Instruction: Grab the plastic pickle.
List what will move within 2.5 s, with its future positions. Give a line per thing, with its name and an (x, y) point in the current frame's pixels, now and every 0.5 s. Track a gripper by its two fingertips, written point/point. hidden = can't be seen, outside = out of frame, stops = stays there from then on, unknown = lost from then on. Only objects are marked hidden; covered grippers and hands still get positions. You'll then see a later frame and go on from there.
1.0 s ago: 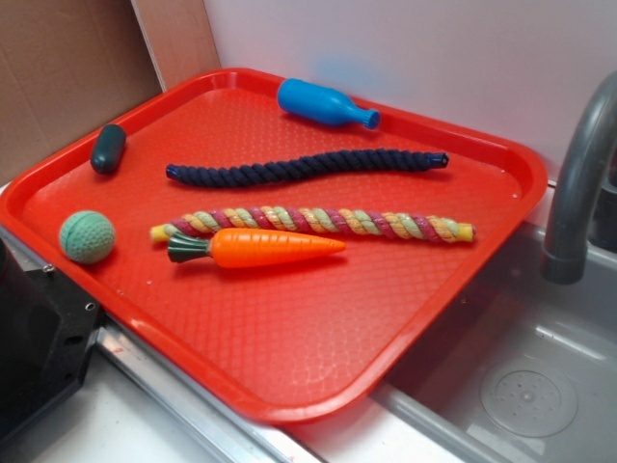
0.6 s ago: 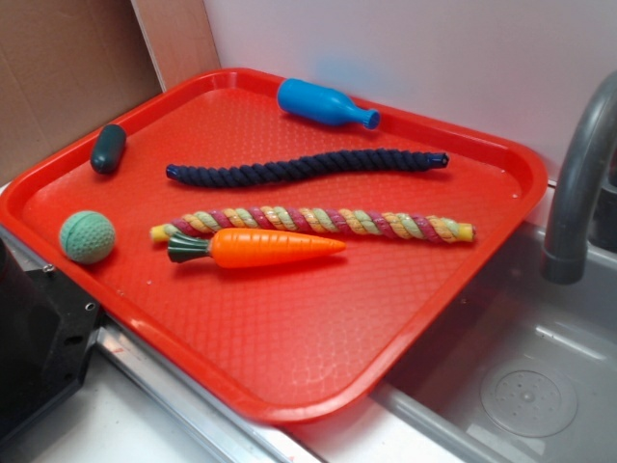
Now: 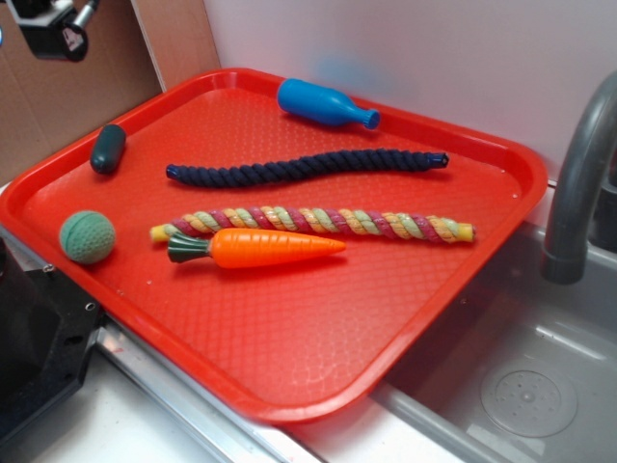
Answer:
dark green plastic pickle: (108, 149) (108, 149) (108, 149) (91, 131) (63, 102) (40, 79)
robot's right gripper: (1, 50)/(71, 57) (4, 48)/(74, 55) (48, 127)/(114, 120) (72, 161)/(135, 155) (100, 148)/(142, 148) (36, 78)/(76, 79)

